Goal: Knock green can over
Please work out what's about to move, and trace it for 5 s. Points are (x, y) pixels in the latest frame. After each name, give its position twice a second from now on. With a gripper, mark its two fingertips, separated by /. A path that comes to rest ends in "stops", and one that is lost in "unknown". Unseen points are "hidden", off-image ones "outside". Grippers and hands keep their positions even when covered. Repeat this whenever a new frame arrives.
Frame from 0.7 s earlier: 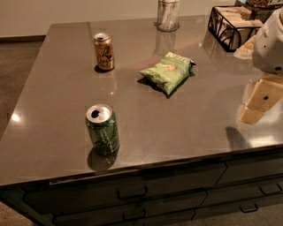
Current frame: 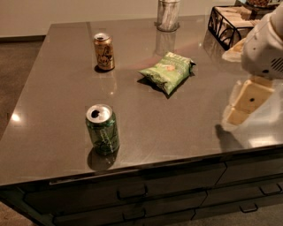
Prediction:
green soda can: (103, 130) (103, 130) (103, 130) (103, 130) (103, 130) (103, 130) (103, 128) (107, 122) (116, 111) (129, 106) (142, 102)
robot gripper: (226, 128)/(222, 57) (195, 138)/(196, 68) (164, 148)/(169, 78) (133, 156)/(143, 86) (111, 160)/(122, 90) (94, 160)/(103, 97) (88, 146)/(95, 104) (90, 130)/(95, 105) (100, 120)/(102, 97) (117, 116)/(118, 93) (130, 112)/(130, 90)

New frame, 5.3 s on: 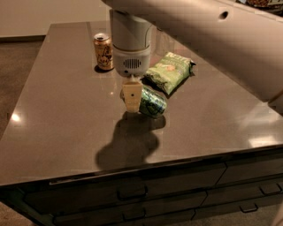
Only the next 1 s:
green soda can: (144, 101) (143, 102) (140, 106)
robot gripper: (132, 112)/(133, 90) (134, 116)/(134, 91) (136, 125)/(135, 90)

